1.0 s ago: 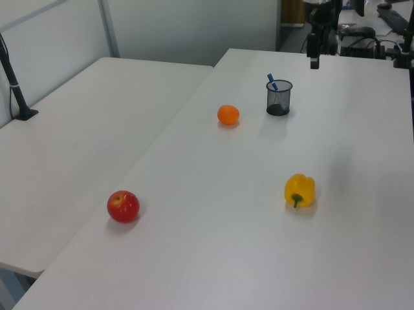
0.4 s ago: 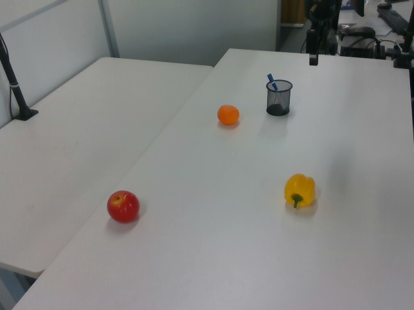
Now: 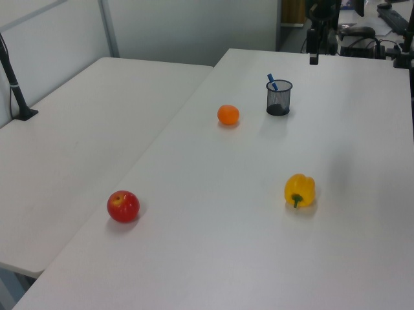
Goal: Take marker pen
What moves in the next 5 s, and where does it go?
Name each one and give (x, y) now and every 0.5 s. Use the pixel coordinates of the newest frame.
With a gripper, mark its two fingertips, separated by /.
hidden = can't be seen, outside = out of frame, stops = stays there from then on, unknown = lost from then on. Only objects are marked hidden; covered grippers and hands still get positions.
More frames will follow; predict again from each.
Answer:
blue and white marker pen: (278, 93) (278, 93) (278, 93) (278, 93) (278, 93) (278, 93) (277, 91) (276, 87) (274, 69) (272, 68) (281, 102)
gripper: (322, 48)/(314, 63) (332, 38)/(320, 51) (317, 41)/(303, 53) (293, 56)/(278, 66) (280, 68)/(266, 75) (276, 72)/(267, 76) (273, 75)/(268, 78) (270, 74)/(267, 76) (268, 50)/(264, 52) (264, 43)/(260, 44) (263, 81)/(260, 84)

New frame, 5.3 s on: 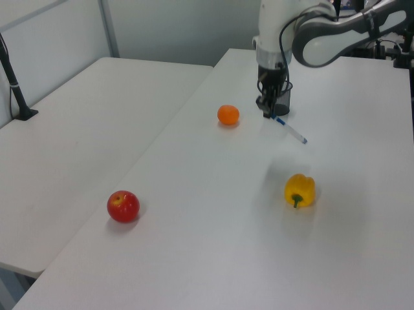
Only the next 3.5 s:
blue and white marker pen: (288, 128) (294, 151) (293, 162) stops
gripper: (269, 111)/(267, 114) (275, 141)/(273, 145) (276, 141)/(272, 152) (281, 111)/(272, 129) (313, 65)/(306, 82) (329, 53)/(321, 68) (327, 53)/(318, 68) (322, 54)/(313, 68)

